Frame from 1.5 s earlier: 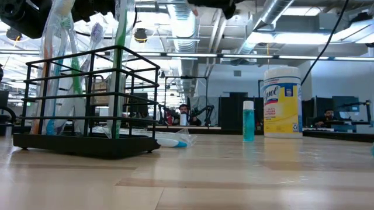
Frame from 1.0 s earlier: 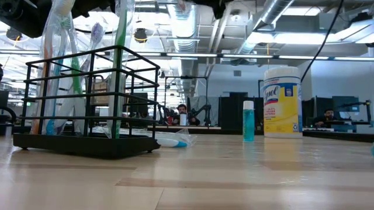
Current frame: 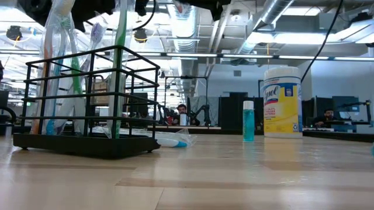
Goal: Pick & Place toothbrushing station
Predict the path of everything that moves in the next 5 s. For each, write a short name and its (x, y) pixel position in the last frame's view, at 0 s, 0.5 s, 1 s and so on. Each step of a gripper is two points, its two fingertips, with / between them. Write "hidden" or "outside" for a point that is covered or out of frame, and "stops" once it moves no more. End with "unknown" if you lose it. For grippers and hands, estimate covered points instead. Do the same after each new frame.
wrapped orange toothbrush: (176, 2) (176, 3) (175, 3) (172, 4) (166, 5) (163, 6) (164, 7) stops

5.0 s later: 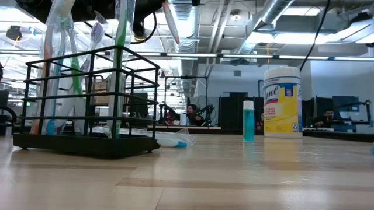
wrapped orange toothbrush: (166, 7) (166, 7) (166, 7) (168, 7) (172, 6) (175, 5) (168, 6) (155, 9) (149, 14) (147, 22) (143, 45)
robot's left gripper: outside outside (165, 1)/outside outside (157, 0)/outside outside stops

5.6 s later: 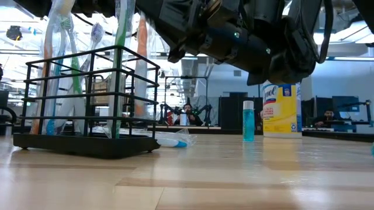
wrapped orange toothbrush: (141, 59) (143, 65) (142, 68) (141, 70) (141, 70) (141, 71) (139, 72) (135, 74) stops
robot's right gripper: (136, 2)/(136, 2) (135, 6)/(135, 6) (134, 13)/(132, 17) (134, 12)/(133, 16) (136, 18)/(134, 22) (144, 24)/(141, 32) (150, 21)/(144, 35) (174, 40)/(172, 48) (184, 70)/(184, 77) (191, 80)/(190, 87) (189, 104)/(188, 109)

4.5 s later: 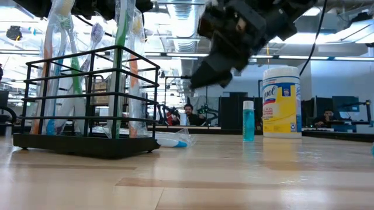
wrapped green toothbrush: (140, 134) (140, 134) (140, 134) (140, 134) (140, 134) (141, 134) (143, 128) (148, 113) (158, 85) (172, 51) (182, 30)
robot's right gripper: (191, 80)/(190, 87) (189, 104)/(188, 109) (185, 130)/(186, 132) (175, 130)/(177, 133) (173, 133)/(175, 136) (165, 146)/(167, 147) (167, 145)/(168, 145) (172, 121)/(172, 121) (176, 92)/(176, 92) (194, 57)/(194, 57) (206, 40)/(206, 40)

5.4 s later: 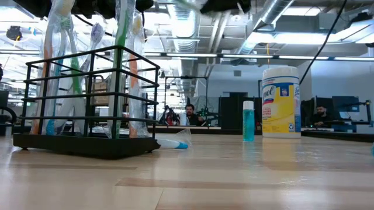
wrapped green toothbrush: (183, 4) (188, 3) (193, 2) (198, 1) (183, 4) stops
robot's left gripper: (151, 1)/outside outside outside outside outside outside outside outside outside outside outside
robot's right gripper: (201, 12)/(201, 12) outside outside outside (185, 5)/(185, 5) stops

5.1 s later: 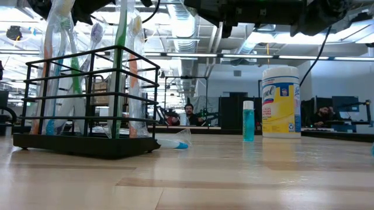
wrapped green toothbrush: (183, 4) (179, 2) (170, 3) (148, 4) (122, 5) (110, 6) (90, 7) (87, 19) (84, 31) (85, 43) (85, 52)
robot's left gripper: outside outside outside outside outside outside outside outside outside (97, 7)/(95, 6) (91, 4)/(86, 1)
robot's right gripper: (185, 5)/(185, 5) (184, 8)/(185, 10) (184, 6)/(185, 12) (183, 3)/(186, 15) (183, 4)/(186, 16) (183, 5)/(185, 16) (183, 9)/(185, 19) stops

